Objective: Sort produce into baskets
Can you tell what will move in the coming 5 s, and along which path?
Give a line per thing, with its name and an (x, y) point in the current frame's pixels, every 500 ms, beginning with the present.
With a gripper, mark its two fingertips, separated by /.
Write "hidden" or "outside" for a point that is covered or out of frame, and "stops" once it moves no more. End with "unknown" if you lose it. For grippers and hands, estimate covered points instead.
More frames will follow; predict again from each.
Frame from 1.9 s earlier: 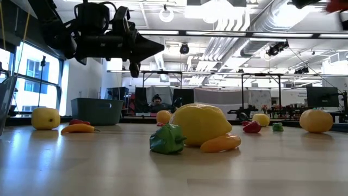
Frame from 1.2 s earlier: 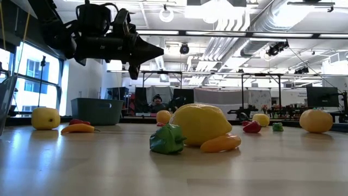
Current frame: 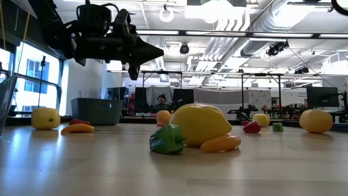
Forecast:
slim red chili pepper: (250, 124) (250, 124) (250, 124) (250, 124) (250, 124) (250, 124) (250, 124) (250, 124) (250, 124) (247, 125) (240, 125)
robot's left gripper: (164, 53)/(164, 53) (164, 55)/(164, 55) (163, 64)/(163, 64) (159, 79)/(159, 79) (160, 82)/(160, 82) (160, 86)/(160, 86) (158, 87)/(158, 87) (158, 88)/(158, 88) (157, 90)/(157, 90) stops
robot's right gripper: outside outside outside outside (277, 53)/(285, 61) (257, 87)/(268, 91) (255, 98)/(271, 101) (250, 116)/(266, 118) (250, 127)/(263, 129) (251, 127)/(252, 127) (242, 106)/(242, 106)

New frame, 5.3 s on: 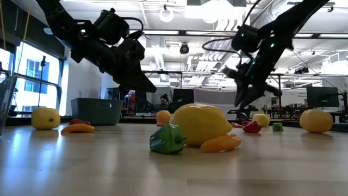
slim red chili pepper: (238, 125) (237, 124) (237, 123) (269, 75) (333, 20) hidden hidden hidden hidden hidden hidden
red pepper: (79, 124) (79, 124) (79, 124) (79, 124) (79, 124) (79, 124) (79, 124) (79, 124) (79, 124) (78, 124) (72, 125)
robot's left gripper: (156, 91)/(156, 91) (156, 92)/(156, 92) (155, 92)/(155, 92) (155, 92)/(155, 92) (155, 92)/(155, 92) (155, 93)/(155, 93) (148, 95)/(148, 95) (104, 90)/(104, 90) (88, 113)/(87, 112) (94, 127)/(93, 127) (92, 130)/(92, 130)
robot's right gripper: (235, 108)/(239, 109) (235, 129)/(244, 129) (233, 124)/(234, 124) (259, 83)/(259, 83) outside outside outside outside outside outside outside

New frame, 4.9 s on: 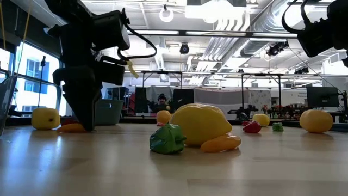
orange pepper: (74, 128) (115, 106) hidden hidden hidden hidden hidden hidden (235, 2) (287, 7) hidden
robot's left gripper: (92, 130)/(91, 130) (123, 110)/(123, 110) (189, 24)/(189, 24) outside outside outside outside outside outside (183, 5)/outside (180, 27)/(179, 23)
robot's right gripper: outside outside (240, 15)/(243, 30) outside/(192, 6) outside/(182, 4) outside/(181, 1) outside outside (200, 2)/(200, 2) outside outside

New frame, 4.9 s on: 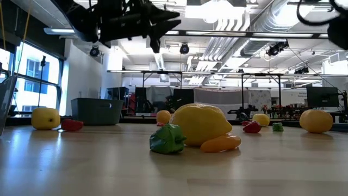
orange pepper: (221, 144) (221, 144) (221, 144) (221, 144) (221, 144) (227, 140) (243, 130) (258, 120) hidden hidden hidden
robot's left gripper: (181, 22)/(180, 17) (178, 30)/(178, 28) (170, 32)/(170, 32) (157, 21)/(157, 21) (153, 26)/(153, 26) (153, 32)/(153, 32) (151, 26)/(151, 26) (153, 27)/(153, 27) (153, 27)/(153, 27) (152, 30)/(152, 30) (151, 64)/(151, 64)
robot's right gripper: outside outside outside (266, 29)/(269, 45) (238, 51)/(244, 70) (259, 107)/(242, 115) (237, 146)/(227, 144) (250, 152)/(249, 153) (345, 38)/(344, 39) outside outside

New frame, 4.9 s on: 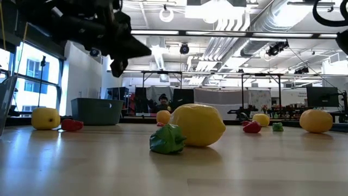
slim red chili pepper: (163, 125) (163, 125) (163, 125) (163, 125) (163, 125) (163, 125) (162, 125) (161, 125) (161, 125) (166, 101) (176, 69)
robot's left gripper: (152, 55)/(152, 55) (146, 81)/(146, 81) (149, 90)/(149, 90) (158, 111)/(156, 112) (161, 120)/(158, 122) (161, 121)/(158, 124) (161, 119)/(159, 122) (161, 123)/(159, 125) (158, 124)/(158, 124) (161, 105)/(161, 105) (173, 70)/(173, 69)
robot's right gripper: outside outside outside outside outside outside outside outside outside outside (258, 41)/(264, 56)

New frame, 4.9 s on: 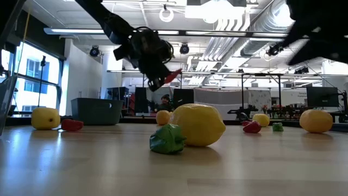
slim red chili pepper: (172, 77) (191, 41) (206, 11) (209, 14) (227, 2) (310, 22) hidden hidden hidden hidden hidden
robot's left gripper: (170, 76)/(170, 76) (192, 39)/(192, 39) (203, 13)/(203, 13) (207, 15)/(207, 15) (212, 20)/(211, 13) (214, 23)/(212, 18) (213, 32)/(213, 27) (207, 52)/(207, 52) (188, 40)/(188, 40) (172, 36)/(172, 36) (149, 44)/(149, 44)
robot's right gripper: (279, 49)/(285, 65) (214, 17)/(221, 31) (203, 6)/(209, 20) (205, 10)/(206, 11) outside (295, 24)/(295, 24) outside outside outside outside outside

